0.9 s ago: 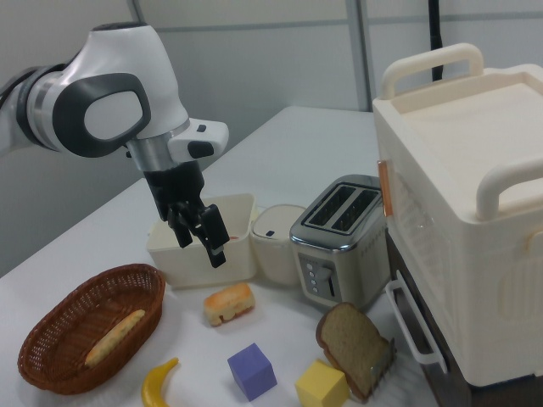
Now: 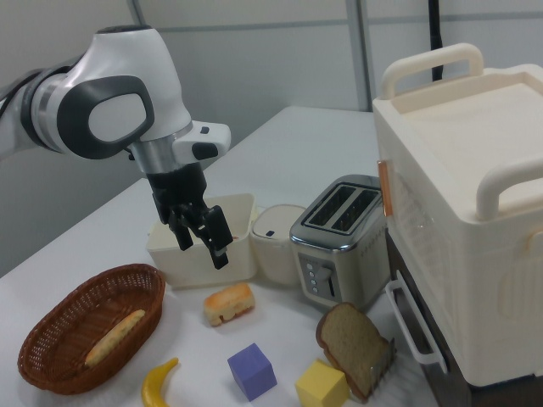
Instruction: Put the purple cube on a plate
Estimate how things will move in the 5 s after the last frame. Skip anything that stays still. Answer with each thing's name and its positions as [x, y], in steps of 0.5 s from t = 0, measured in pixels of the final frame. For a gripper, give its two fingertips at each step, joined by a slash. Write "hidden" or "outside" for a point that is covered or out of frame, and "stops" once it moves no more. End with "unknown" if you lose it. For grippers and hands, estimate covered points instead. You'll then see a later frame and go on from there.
purple cube: [252, 371] [252, 371] [252, 371] [252, 371] [252, 371] [254, 373] [256, 376] [263, 370] [270, 361] hidden hidden
gripper: [222, 265]/[190, 248] [220, 286]/[190, 268] [234, 336]/[210, 309] [258, 355]/[233, 328] [265, 360]/[240, 334] [268, 374]/[243, 348] [268, 378]/[248, 359] [267, 374]/[252, 360] [281, 358]/[265, 343] [313, 381]/[298, 360] outside

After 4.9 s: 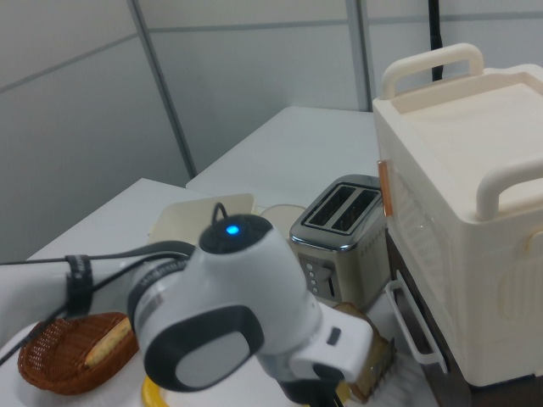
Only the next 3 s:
gripper: outside outside outside outside outside/[345, 401] [251, 274]/[226, 251] [212, 250]/[186, 234]

